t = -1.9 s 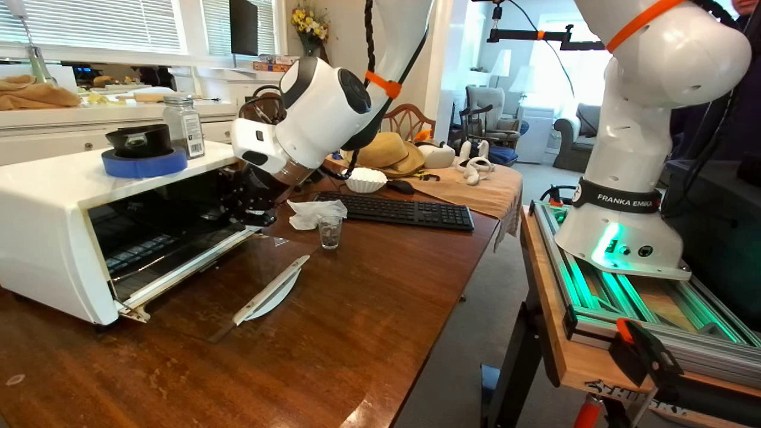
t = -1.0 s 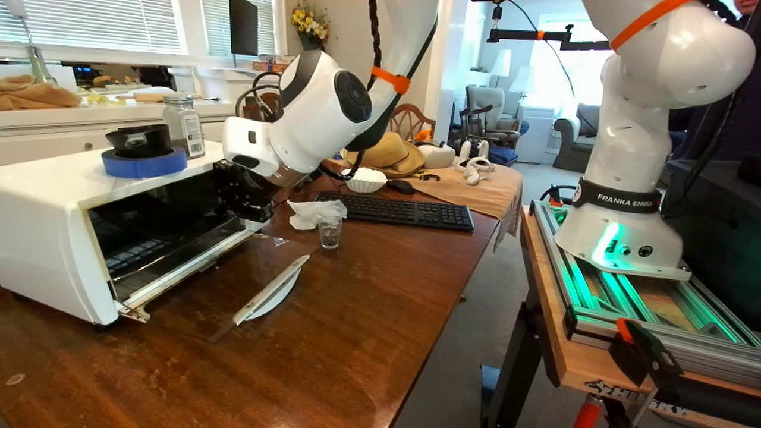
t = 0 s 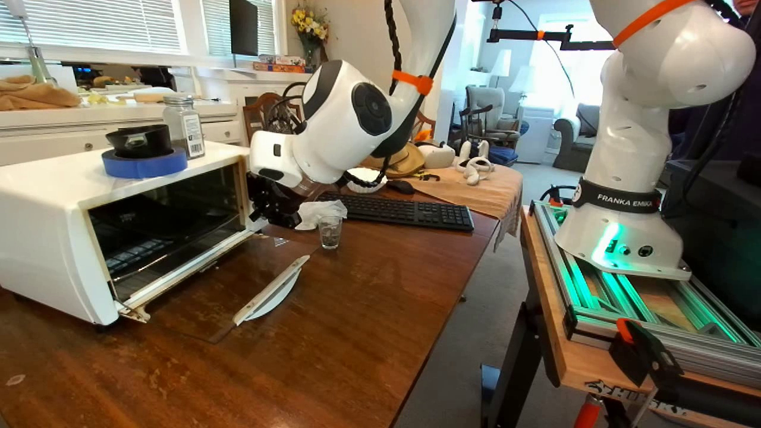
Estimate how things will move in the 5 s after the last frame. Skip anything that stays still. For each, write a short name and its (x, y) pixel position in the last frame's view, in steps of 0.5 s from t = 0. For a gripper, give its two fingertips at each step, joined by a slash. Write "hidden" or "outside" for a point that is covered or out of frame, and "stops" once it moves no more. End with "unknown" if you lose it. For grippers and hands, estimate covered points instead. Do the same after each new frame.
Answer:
black oven tray: (155, 227) (155, 227) (155, 227) (153, 226) (152, 225) (164, 226) (175, 230) stops
gripper: (253, 216)/(253, 217) (244, 208)/(244, 209) (219, 213)/(219, 214) (179, 220)/(180, 221) (178, 229)/(178, 230) (226, 229)/(226, 230) (239, 224)/(239, 224) (218, 204)/(219, 205) (197, 218)/(197, 218) (212, 228)/(212, 229) (222, 239)/(222, 240)

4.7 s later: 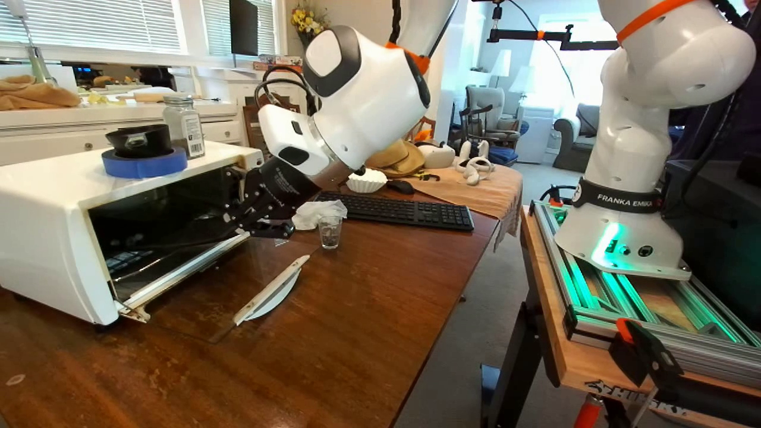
gripper: (220, 233)/(221, 233) (220, 240)/(220, 241) (230, 244)/(230, 244) (236, 239)/(237, 239) (242, 237)/(242, 237) (251, 216)/(251, 216) (250, 198)/(251, 198) (244, 205)/(245, 206) (228, 220)/(228, 220) (238, 230)/(239, 230) (252, 226)/(252, 226)

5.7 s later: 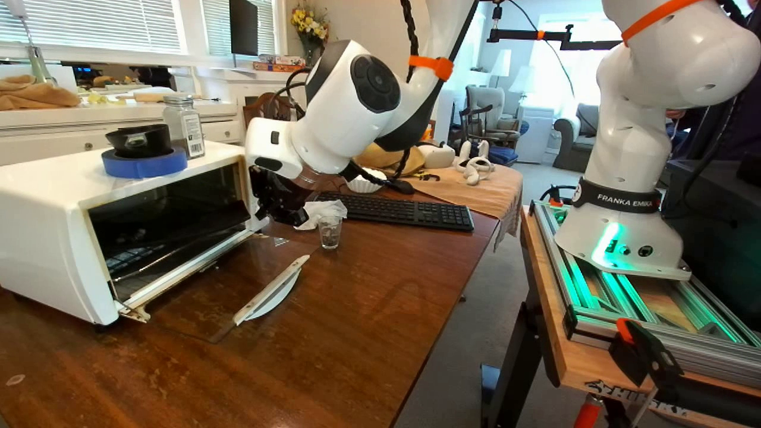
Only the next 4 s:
black oven tray: (170, 235) (170, 235) (170, 235) (168, 234) (165, 231) (161, 228) stops
gripper: (259, 215)/(259, 215) (257, 208)/(257, 208) (254, 212)/(255, 212) (249, 213)/(249, 213) (242, 219)/(242, 220) (243, 212)/(243, 212) (253, 207)/(253, 207) (284, 225)/(284, 225) (334, 213)/(335, 214)

